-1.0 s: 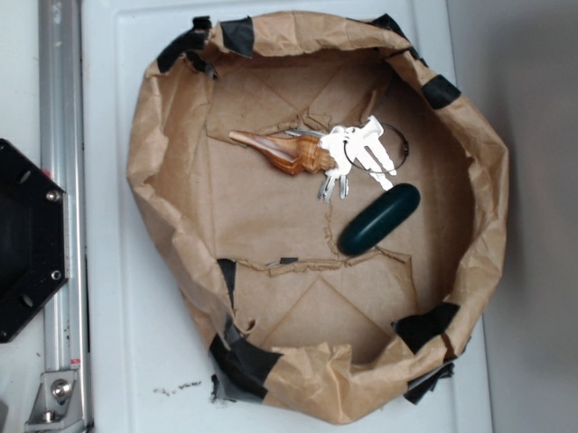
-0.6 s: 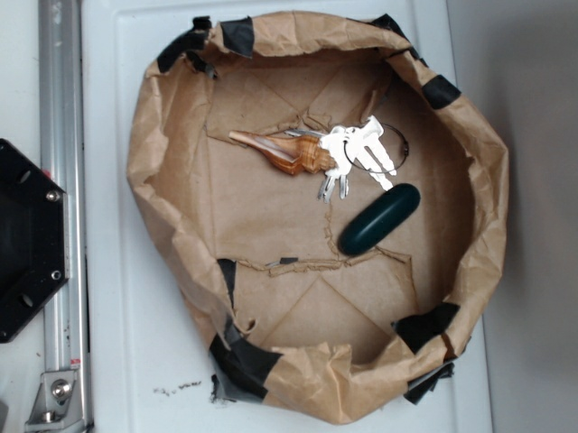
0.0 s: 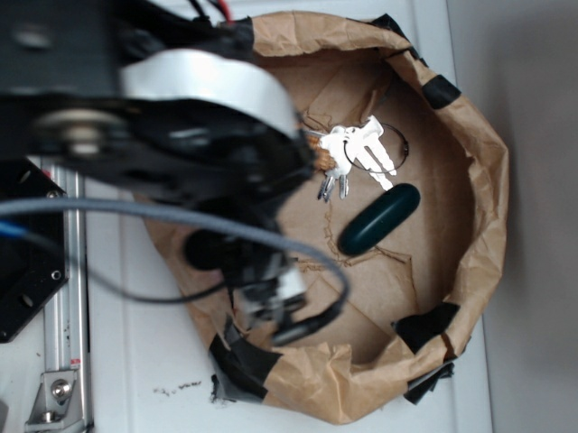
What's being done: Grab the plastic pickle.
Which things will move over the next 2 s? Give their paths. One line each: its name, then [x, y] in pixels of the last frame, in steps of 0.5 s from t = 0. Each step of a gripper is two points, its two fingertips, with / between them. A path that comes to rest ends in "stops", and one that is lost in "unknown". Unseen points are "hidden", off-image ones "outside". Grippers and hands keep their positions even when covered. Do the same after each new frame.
dark green plastic pickle: [379, 219] [379, 219] [379, 219] [373, 212] [349, 179]
black robot gripper: [275, 275]/[253, 144] [365, 257]/[344, 160] [394, 244]/[372, 191] [380, 235]/[366, 188] [340, 206]/[332, 155]

